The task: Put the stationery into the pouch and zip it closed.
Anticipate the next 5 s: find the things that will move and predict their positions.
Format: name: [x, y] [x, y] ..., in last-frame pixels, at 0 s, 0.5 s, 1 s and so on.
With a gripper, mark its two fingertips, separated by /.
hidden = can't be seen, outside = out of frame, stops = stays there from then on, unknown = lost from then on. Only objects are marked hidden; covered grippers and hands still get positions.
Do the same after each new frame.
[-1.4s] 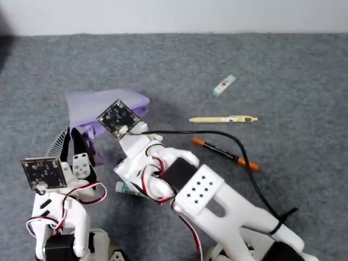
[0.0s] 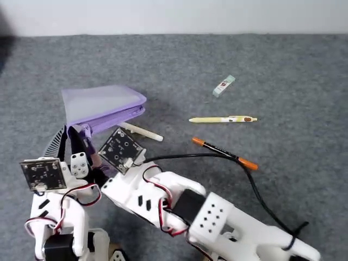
right gripper: [94, 171]/[110, 158] [98, 171]/[112, 160] [103, 171]/[115, 161] [108, 171]/[117, 163] [94, 168]/[107, 156] [99, 151]/[109, 143] [109, 147]/[118, 141] [106, 162]/[118, 152] [90, 164]/[104, 153] [89, 160]/[98, 153] [97, 148]/[105, 142]

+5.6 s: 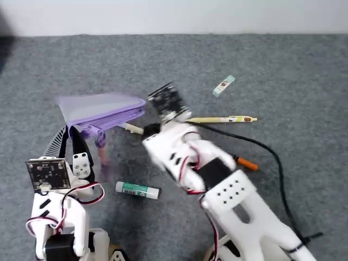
purple mesh zipper pouch: [98, 113] [98, 113] [96, 113] [96, 114] [99, 116] [104, 120] [104, 125] [98, 139] [97, 149] [82, 155] [68, 160]
left gripper: [67, 125]/[72, 126] [67, 125]/[72, 126] [65, 125]/[70, 127] [66, 126]/[71, 127] [70, 126]/[75, 127] [71, 125]/[75, 126] [66, 129]/[71, 130] [55, 148]/[60, 148] [52, 166]/[57, 166] [39, 172]/[43, 171] [28, 177]/[33, 176]
right gripper: [145, 128]/[153, 125] [126, 154]/[138, 146] [100, 159]/[114, 149] [101, 152]/[113, 142] [139, 129]/[151, 121] [171, 119]/[183, 113] [174, 128]/[186, 121] [182, 136]/[194, 131] [193, 154]/[202, 151] [187, 153]/[199, 148] [174, 159]/[186, 151]

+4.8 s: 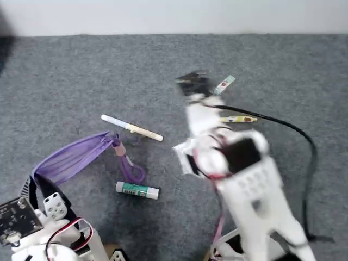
purple mesh zipper pouch: [73, 158] [59, 163] [45, 169] [34, 171] [26, 170] [24, 170] [38, 159] [74, 151] [90, 145] [90, 141] [89, 141]
green and white glue stick: [138, 190] [138, 190] [138, 190] [137, 190] [136, 191] hidden [182, 149] [195, 145] [167, 137] [118, 127] [97, 110]
left gripper: [30, 175]/[35, 174] [23, 180]/[28, 178] [16, 185]/[21, 182] [9, 191]/[13, 189] [1, 199]/[5, 197] [0, 200]/[3, 199] [5, 184]/[9, 182] [35, 166]/[40, 165] [56, 162]/[60, 161] [62, 165]/[67, 163] [60, 157]/[64, 154]
right gripper: [183, 152]/[197, 146] [160, 169]/[171, 159] [137, 186]/[145, 173] [129, 194]/[134, 180] [129, 194]/[133, 184] [128, 189]/[134, 179] [161, 156]/[170, 147] [186, 146]/[196, 139] [163, 144]/[174, 137] [115, 139]/[129, 129] [89, 120]/[108, 107]

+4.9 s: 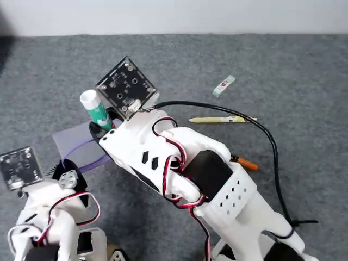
purple mesh zipper pouch: [88, 144] [93, 132] [95, 129] [97, 126] stops
green and white glue stick: [98, 113] [89, 97] [83, 104] [94, 136] [92, 139] stops
orange and black marker: [225, 154] [225, 154] [225, 154] [225, 154] hidden [225, 154] [225, 154] [221, 158] [215, 164] [209, 159] [156, 139]
left gripper: [60, 162]/[64, 159] [60, 137]/[65, 135] [60, 131]/[65, 129] [60, 131]/[65, 129] [60, 131]/[65, 129] [60, 131]/[65, 129] [60, 131]/[65, 129] [60, 131]/[65, 129] [60, 132]/[65, 130] [60, 135]/[65, 133] [60, 135]/[65, 133]
right gripper: [91, 124]/[110, 110] [80, 106]/[99, 92] [76, 115]/[92, 102] [92, 110]/[118, 97] [191, 116]/[208, 111] [198, 145]/[210, 136] [196, 146]/[206, 136] [197, 145]/[204, 140] [200, 141]/[208, 137] [194, 130]/[205, 126] [148, 110]/[163, 106]

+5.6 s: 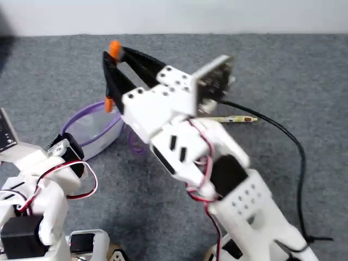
purple mesh zipper pouch: [97, 128] [96, 128] [87, 133] [83, 135] stops
green and white glue stick: [92, 140] [90, 141] [81, 141] [77, 141] stops
orange and black marker: [112, 77] [108, 120] hidden hidden hidden hidden hidden hidden hidden hidden hidden
cream and pale blue pen: hidden hidden [135, 122] [135, 122] [138, 124] [151, 131] [165, 138] hidden hidden hidden [184, 154]
left gripper: [60, 135]/[65, 133] [59, 135]/[64, 133] [47, 146]/[52, 143] [42, 150]/[47, 147] [39, 151]/[45, 148] [39, 152]/[45, 149] stops
right gripper: [105, 53]/[121, 49] [102, 81]/[125, 69] [148, 84]/[164, 79] [146, 105]/[156, 99] [136, 126]/[143, 117] [145, 126]/[152, 120] [155, 127]/[161, 122] [158, 131]/[165, 126] [159, 136]/[167, 130] [162, 140]/[169, 133] [165, 140]/[172, 134]

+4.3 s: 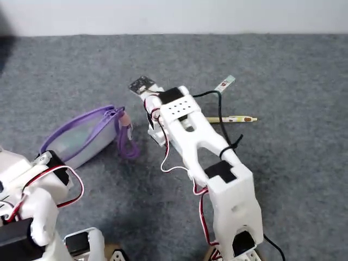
cream and pale blue pen: hidden hidden [181, 156] [169, 169] [122, 129] hidden hidden hidden hidden hidden hidden
right gripper: [160, 140]/[168, 132] [164, 140]/[171, 133] [165, 142]/[172, 137] [155, 156]/[164, 150] [109, 121]/[123, 113] [88, 108]/[107, 95] [82, 109]/[103, 90] [133, 88]/[148, 78] [190, 102]/[200, 97] [200, 126]/[209, 114] [201, 124]/[206, 117]

